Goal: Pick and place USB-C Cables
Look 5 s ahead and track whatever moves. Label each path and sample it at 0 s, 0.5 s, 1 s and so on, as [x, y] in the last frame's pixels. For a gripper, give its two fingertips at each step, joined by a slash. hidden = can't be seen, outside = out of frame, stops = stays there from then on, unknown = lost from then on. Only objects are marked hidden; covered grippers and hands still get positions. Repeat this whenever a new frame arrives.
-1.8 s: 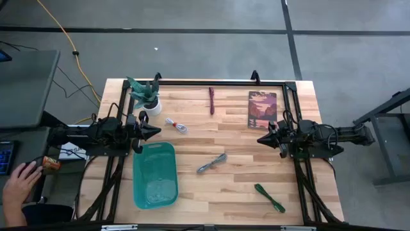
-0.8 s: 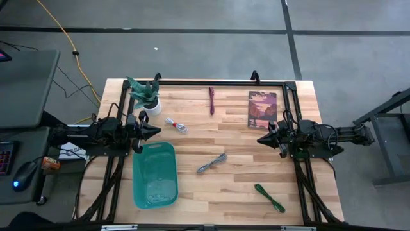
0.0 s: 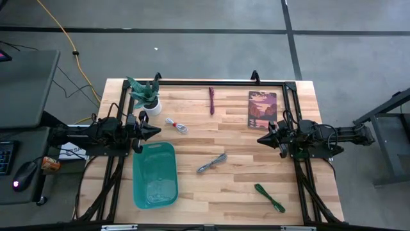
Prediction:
robot's left gripper: [161, 130]/[161, 130] [161, 130]/[161, 130] [161, 130]/[161, 130] [161, 130]/[161, 130] [161, 130]/[161, 130] [161, 130]/[161, 130] [161, 130]/[161, 130] [161, 137]/[161, 137] [161, 137]/[161, 138] [162, 130]/[160, 140] [158, 114]/[159, 125]

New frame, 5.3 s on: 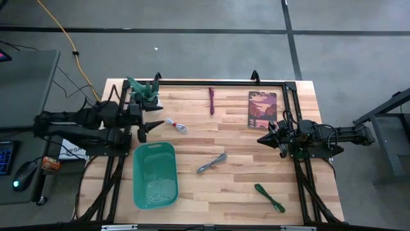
white coiled cable with red tie: [176, 126] [176, 126] [176, 126] hidden hidden hidden hidden [176, 126] [176, 126] [176, 126] [185, 124]
robot's left gripper: [164, 108]/[165, 120] [173, 109]/[175, 120] [180, 115]/[184, 123] [180, 123]/[185, 130] [181, 119]/[181, 128] [182, 121]/[181, 130] [183, 123]/[182, 132] [182, 123]/[181, 132] [181, 123]/[180, 131] [180, 127]/[180, 128] [196, 118]/[196, 118]

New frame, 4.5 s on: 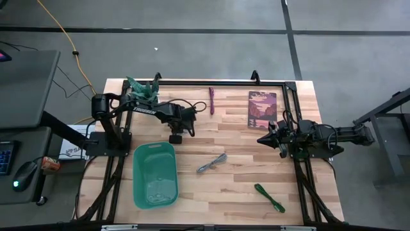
white coiled cable with red tie: [176, 126] [185, 124] [194, 121] [191, 118] [182, 124] [174, 137] [161, 158] [158, 172] [156, 184] hidden hidden
robot's left gripper: [180, 127]/[180, 128] [196, 118]/[196, 118] [215, 121]/[215, 121] [188, 112]/[188, 112] [183, 118]/[183, 118] [176, 139]/[176, 139] [162, 150]/[162, 150] [159, 169]/[159, 169] [159, 183]/[159, 183] stops

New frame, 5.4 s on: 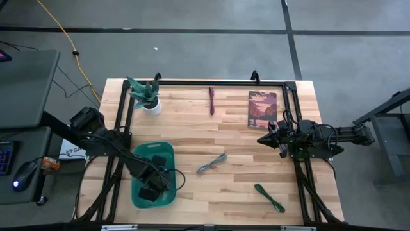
robot's left gripper: [159, 177]/[156, 184] [160, 169]/[158, 177] [175, 139]/[174, 149] [173, 134]/[173, 143] stops
robot's right gripper: [257, 141]/[257, 141] [257, 141]/[257, 141] [257, 141]/[257, 141] [257, 141]/[257, 141] [257, 141]/[257, 141] [257, 141]/[257, 141] [257, 141]/[257, 141] [257, 132]/[257, 132] [270, 114]/[270, 114] [272, 107]/[272, 104] [259, 117]/[258, 109]

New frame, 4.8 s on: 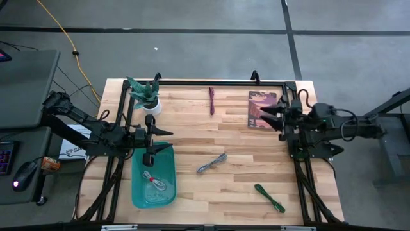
green coiled cable: [270, 198] [270, 198] [270, 198] [270, 198] [270, 198] [270, 196] [270, 193] [270, 190] [249, 172] [224, 150] [206, 137]
robot's right gripper: [261, 115]/[261, 108] [250, 137]/[249, 131] [257, 178]/[261, 174] [267, 191]/[275, 187] [264, 198]/[272, 193] [264, 196]/[271, 192] [267, 193]/[270, 191] [269, 192]/[269, 192] [243, 165]/[243, 165] [217, 146]/[217, 146] [203, 133]/[203, 133]

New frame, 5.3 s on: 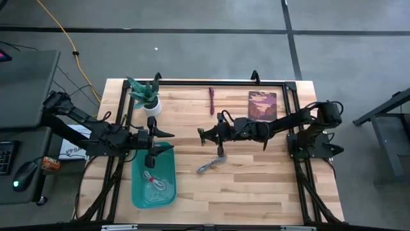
green coiled cable: [202, 136] [217, 133] [215, 133] [208, 143] [207, 144] [206, 144] [206, 145] [206, 145] [206, 143] [201, 140] [194, 135]
robot's left gripper: [175, 137]/[174, 146] [175, 137]/[174, 146] [177, 138]/[177, 147] [198, 139]/[198, 147] [205, 142]/[205, 152] [206, 138]/[206, 152] [210, 139]/[210, 153] [210, 146]/[210, 147] [210, 147]/[210, 147] [209, 144]/[209, 144] [187, 135]/[187, 135]
robot's right gripper: [200, 136]/[200, 136] [215, 133]/[215, 133] [213, 133]/[213, 133] [207, 142]/[207, 142] [206, 143]/[206, 143] [206, 143]/[206, 143] [204, 146]/[204, 145] [204, 145]/[204, 145] [204, 146]/[204, 143] [206, 146]/[206, 137] [216, 144]/[218, 133]

